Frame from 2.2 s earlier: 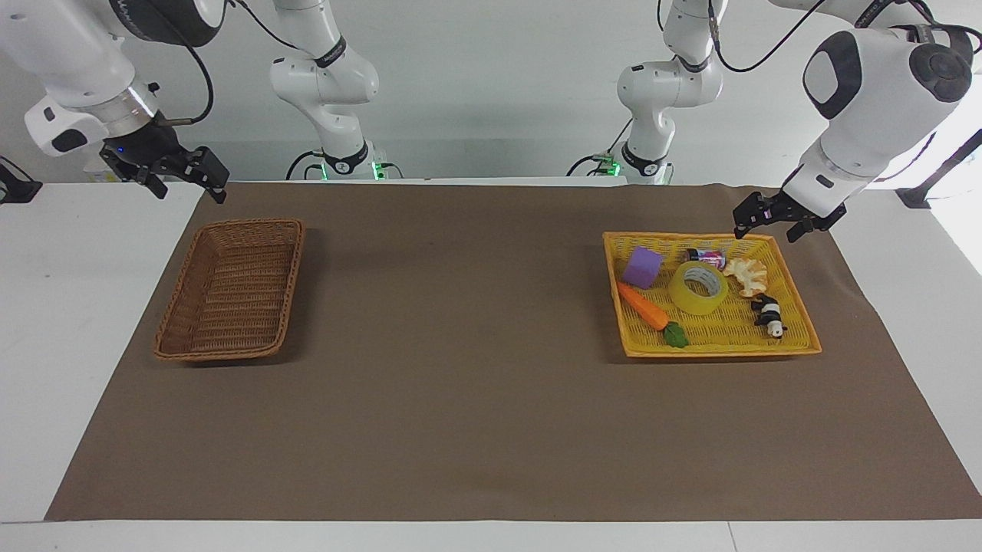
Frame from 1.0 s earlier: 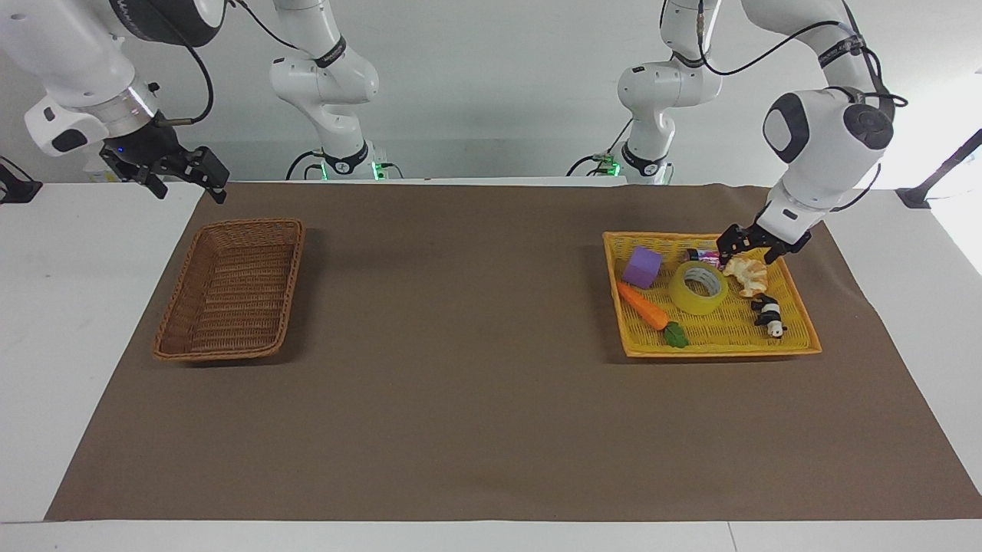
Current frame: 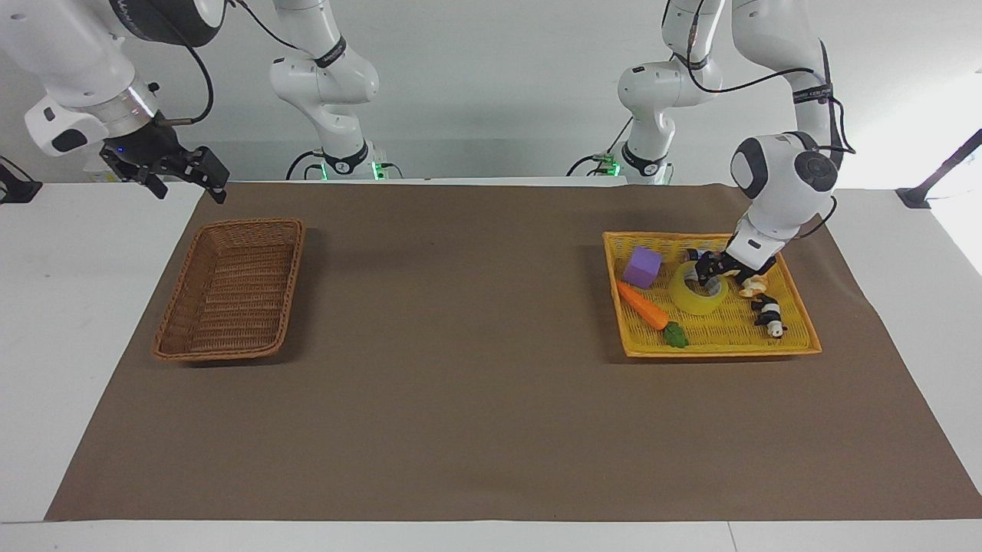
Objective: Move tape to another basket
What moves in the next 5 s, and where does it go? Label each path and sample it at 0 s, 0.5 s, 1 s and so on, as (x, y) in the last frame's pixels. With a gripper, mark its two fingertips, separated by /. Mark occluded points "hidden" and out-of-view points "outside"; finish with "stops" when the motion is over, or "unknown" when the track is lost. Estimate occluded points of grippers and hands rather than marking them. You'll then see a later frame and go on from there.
yellow tape roll: (698, 287) (698, 287) (697, 287) (681, 281) (638, 271) (545, 253) (523, 242) (527, 241) (532, 240) stops
robot's left gripper: (704, 284)/(738, 282) (705, 290)/(719, 289) (706, 293)/(716, 292) (720, 287)/(729, 287) (643, 282)/(652, 282) (548, 260)/(557, 260) (531, 250)/(540, 251) (537, 252)/(546, 252) (542, 249)/(551, 250) stops
robot's right gripper: (165, 194)/(220, 199) (165, 194)/(220, 199) (165, 194)/(220, 199) (165, 194)/(220, 199) (165, 194)/(220, 199) (165, 194)/(220, 199) (166, 194)/(221, 198) (220, 210)/(269, 197) (374, 245)/(401, 215) (470, 267)/(498, 236) (499, 263)/(528, 233)

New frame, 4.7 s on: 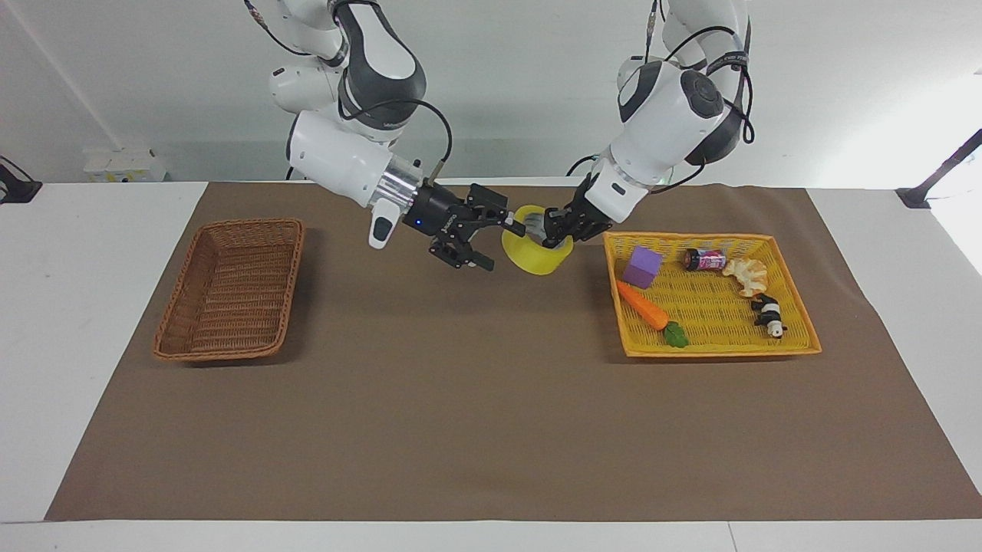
yellow tape roll: (537, 241) (537, 241) (537, 239) (537, 239) (534, 241) (459, 253) (304, 249) (224, 252) (238, 266) (247, 272) (243, 277)
robot's left gripper: (547, 250)/(557, 250) (547, 249)/(557, 249) (546, 248)/(556, 249) (547, 248)/(556, 248) (546, 247)/(558, 247) (572, 210)/(613, 211) (706, 219)/(749, 217) (799, 218)/(842, 215) (801, 216)/(846, 212) (794, 220)/(841, 216) (773, 234)/(822, 231)
robot's right gripper: (491, 266)/(520, 235) (499, 264)/(528, 234) (506, 258)/(535, 229) (516, 254)/(535, 235) (517, 253)/(534, 236) (448, 269)/(463, 254) (246, 267)/(257, 255) (201, 260)/(209, 251) (223, 277)/(234, 268) (230, 284)/(242, 274) (193, 285)/(224, 267)

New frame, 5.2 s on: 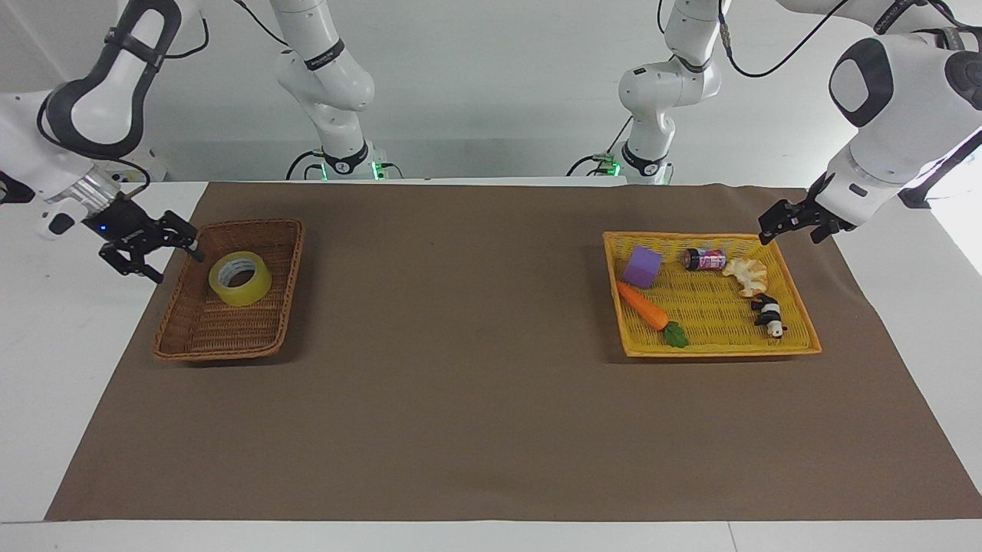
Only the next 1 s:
robot's right gripper: (164, 280)/(202, 260) (156, 216)/(204, 204) (130, 167)/(188, 166)

